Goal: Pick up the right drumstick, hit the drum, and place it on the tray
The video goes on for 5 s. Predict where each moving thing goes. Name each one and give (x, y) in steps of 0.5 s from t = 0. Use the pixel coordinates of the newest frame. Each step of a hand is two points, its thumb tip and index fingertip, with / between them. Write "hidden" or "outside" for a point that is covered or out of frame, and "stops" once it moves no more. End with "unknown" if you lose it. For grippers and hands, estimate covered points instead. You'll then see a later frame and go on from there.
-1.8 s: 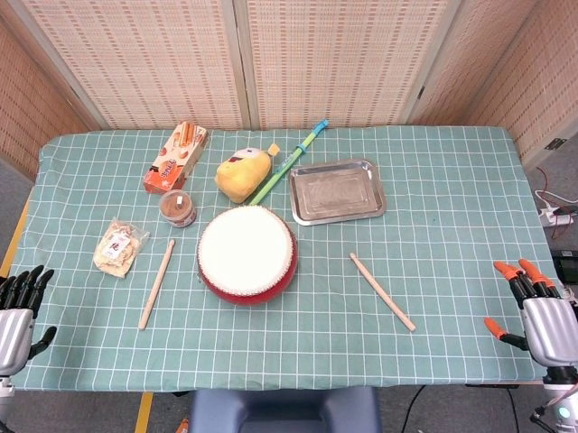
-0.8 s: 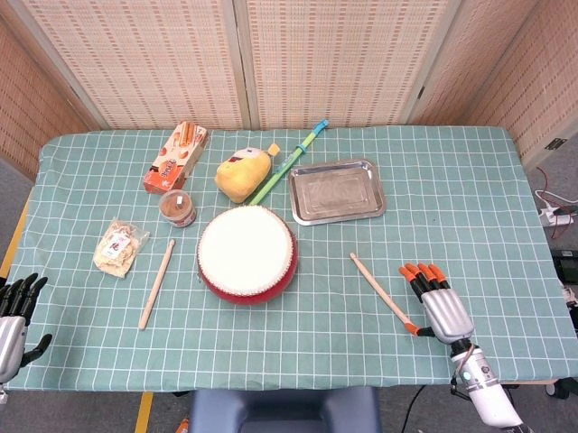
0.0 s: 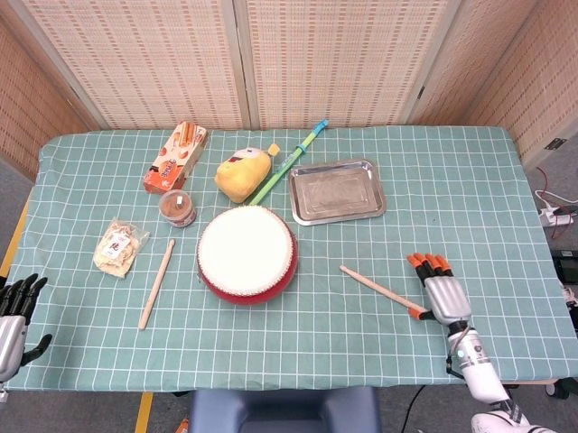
wooden drumstick: (384, 290) (395, 279) (394, 280) (395, 280) (386, 275) (371, 264) (370, 256) (375, 254) (377, 256) (379, 265) (387, 272)
right robot hand: (410, 310)/(408, 257) (413, 294)/(412, 253) (381, 281)/(379, 264) (369, 277)/(368, 265) (364, 272)/(364, 262) (361, 258)/(361, 245) (370, 243)/(364, 232) (373, 246)/(360, 237) (373, 255)/(356, 248) (373, 267)/(355, 266) (373, 273)/(357, 275)

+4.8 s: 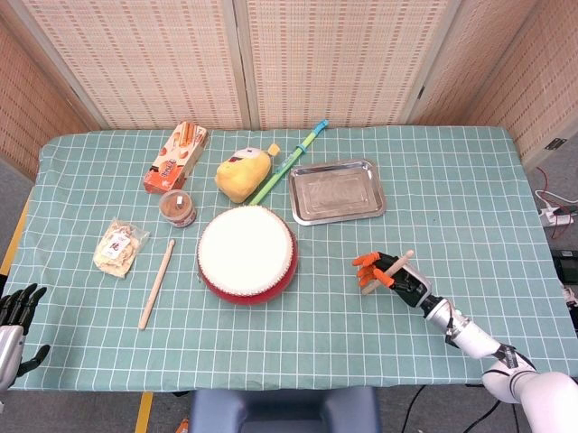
wooden drumstick: (387, 272) (387, 271) (379, 271) (367, 272) (363, 271) (364, 267) (356, 255) (325, 232) (305, 226) (299, 221) (307, 219)
right robot hand: (376, 272)/(359, 273) (368, 276)/(354, 277) (356, 281)/(349, 282) (344, 287)/(344, 283) (338, 288)/(351, 285) (341, 280)/(362, 285) (343, 264)/(360, 270) (324, 240)/(338, 242) (306, 231)/(320, 231) (303, 226)/(315, 225) (307, 224)/(320, 223)

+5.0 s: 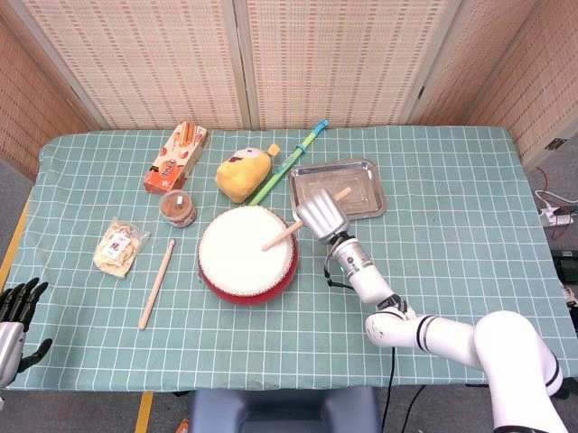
wooden drumstick: (307, 219) (303, 214) (297, 209) (303, 217) (302, 219) (303, 220) (318, 214) (342, 204) (345, 204) (339, 208) (336, 208)
right robot hand: (307, 224)/(320, 223) (305, 219)/(319, 218) (301, 215)/(313, 214) (303, 223)/(316, 222) (303, 225)/(315, 224) (303, 225)/(316, 224) (319, 219)/(331, 218) (343, 209)/(354, 206) (345, 208)/(351, 196) (344, 211)/(342, 179) (346, 209)/(340, 168)

